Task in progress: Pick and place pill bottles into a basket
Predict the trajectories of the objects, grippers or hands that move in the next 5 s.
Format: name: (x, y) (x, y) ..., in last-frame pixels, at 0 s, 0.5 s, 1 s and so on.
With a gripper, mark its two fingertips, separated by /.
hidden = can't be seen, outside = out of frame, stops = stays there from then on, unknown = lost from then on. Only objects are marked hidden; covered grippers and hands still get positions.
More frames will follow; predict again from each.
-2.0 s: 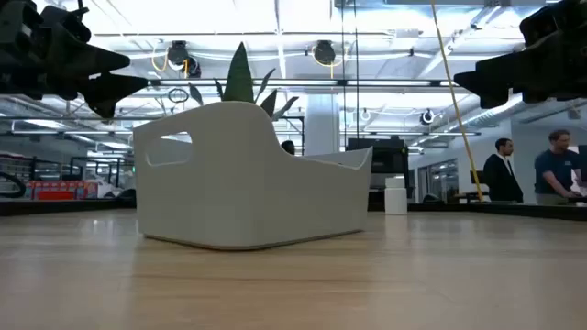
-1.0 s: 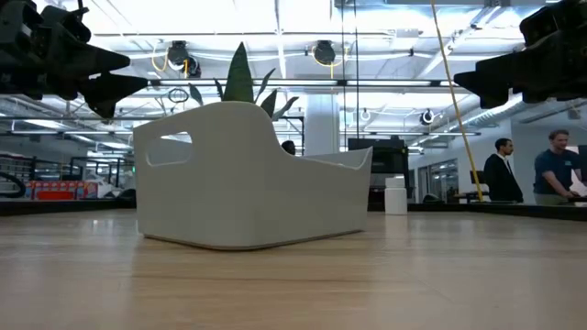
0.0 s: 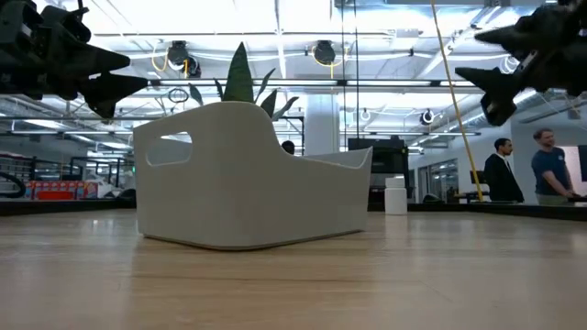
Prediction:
robot's left gripper: (148, 82)/(130, 63) (153, 86)/(146, 73) (142, 26)/outside (129, 6)/outside (136, 17)/outside (149, 56)/(134, 20) (144, 89)/(126, 60) (150, 118)/(139, 95) (151, 126)/(141, 104) stops
robot's right gripper: (479, 64)/(462, 94) (467, 39)/(456, 71) (469, 33)/(457, 63) (446, 16)/(442, 46) (400, 42)/(408, 65) (393, 118)/(408, 129) (392, 150)/(406, 159) (393, 165)/(408, 171) (383, 171)/(402, 179) (384, 190)/(403, 195) (388, 191)/(402, 195)

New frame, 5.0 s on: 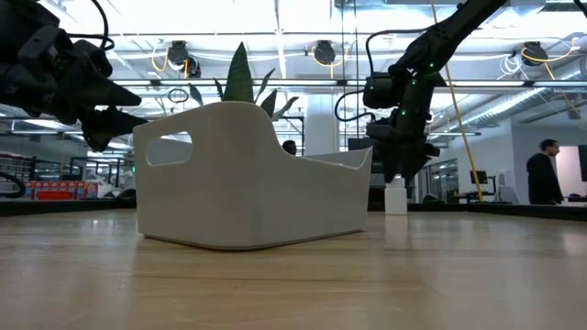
white plastic basket: (252, 179) (252, 179) (252, 179) (252, 179) (252, 179) (252, 179) (252, 179) (252, 179) (252, 179) (254, 179) (265, 179)
white pill bottle: (395, 195) (393, 192) (385, 147) hidden hidden hidden (267, 16) (294, 63) (320, 126) (325, 153) hidden
robot's right gripper: (388, 191)/(402, 195) (390, 185)/(398, 188) (383, 138)/(391, 144) (350, 55)/(356, 69) outside outside outside (295, 45)/(305, 63) (317, 117)/(326, 128) (320, 143)/(329, 154) (317, 175)/(327, 184)

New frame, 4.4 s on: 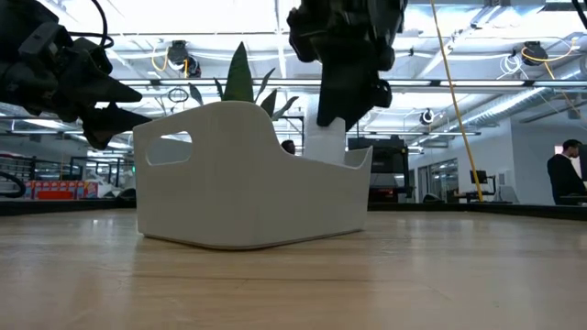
white plastic basket: (252, 179) (263, 179) (274, 179) (281, 180) stops
robot's left gripper: (152, 122)/(142, 100) (152, 122)/(142, 100) (152, 122)/(142, 100) (152, 122)/(142, 100) (152, 122)/(142, 100) (152, 122)/(142, 100) (155, 112)/(145, 87) (158, 95)/(147, 67) (158, 95)/(147, 67) (159, 81)/(148, 50) (161, 66)/(150, 32)
robot's right gripper: (319, 139)/(328, 150) (318, 172)/(328, 181) (319, 178)/(329, 189) (316, 173)/(329, 188) (290, 126)/(305, 149) (285, 22)/(297, 58) outside (438, 16)/(420, 49) (470, 33)/(445, 65) (499, 20)/(467, 52) (498, 15)/(469, 45)

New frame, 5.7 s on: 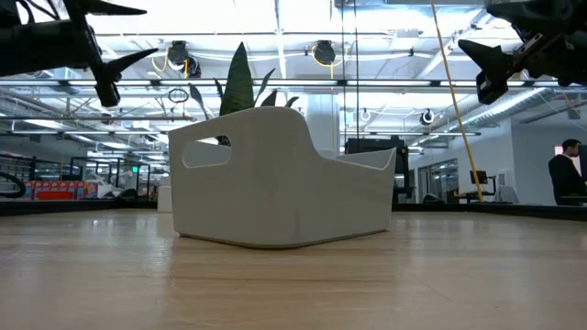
robot's left gripper: (159, 49)/(149, 13) (155, 67)/(150, 37) (152, 33)/(157, 5) (169, 44)/(185, 26) (174, 69)/(192, 56) (168, 110)/(188, 103) (166, 135)/(185, 131) (156, 156)/(176, 153) (163, 163)/(184, 160) (162, 173)/(183, 172) (160, 184)/(181, 183)

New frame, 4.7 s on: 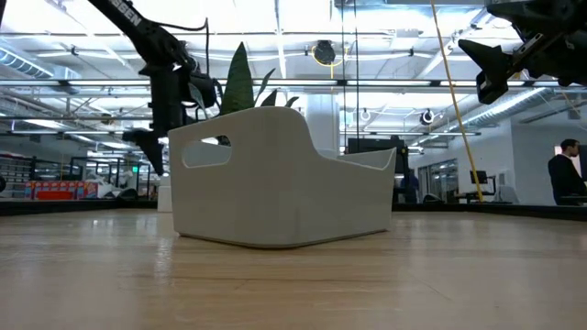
white pill bottle: (168, 194) (168, 194) (169, 194) (163, 184) hidden hidden hidden hidden hidden (310, 5) (297, 60)
robot's left gripper: (163, 178)/(183, 176) (161, 184)/(181, 183) (164, 184)/(178, 183) (159, 174)/(172, 173) (161, 117)/(173, 113) (170, 41)/(179, 27) outside outside outside (285, 6)/outside (288, 54)/(295, 35)

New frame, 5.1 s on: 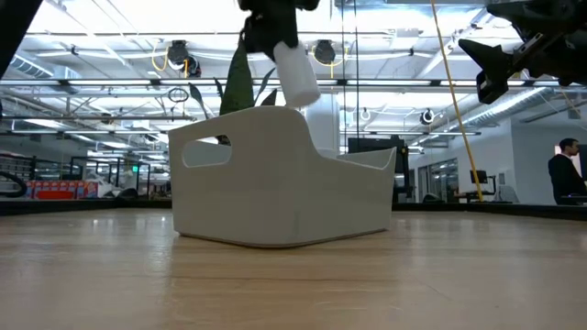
white pill bottle: (295, 72) (301, 134) hidden hidden hidden hidden hidden hidden hidden hidden hidden
robot's left gripper: (287, 68)/(293, 50) (292, 120)/(297, 111) (297, 155)/(301, 151) (299, 169)/(303, 165) (300, 169)/(306, 165) (291, 152)/(299, 139) outside outside (209, 57)/(202, 35) (184, 86)/(173, 73) (153, 59)/(137, 44)

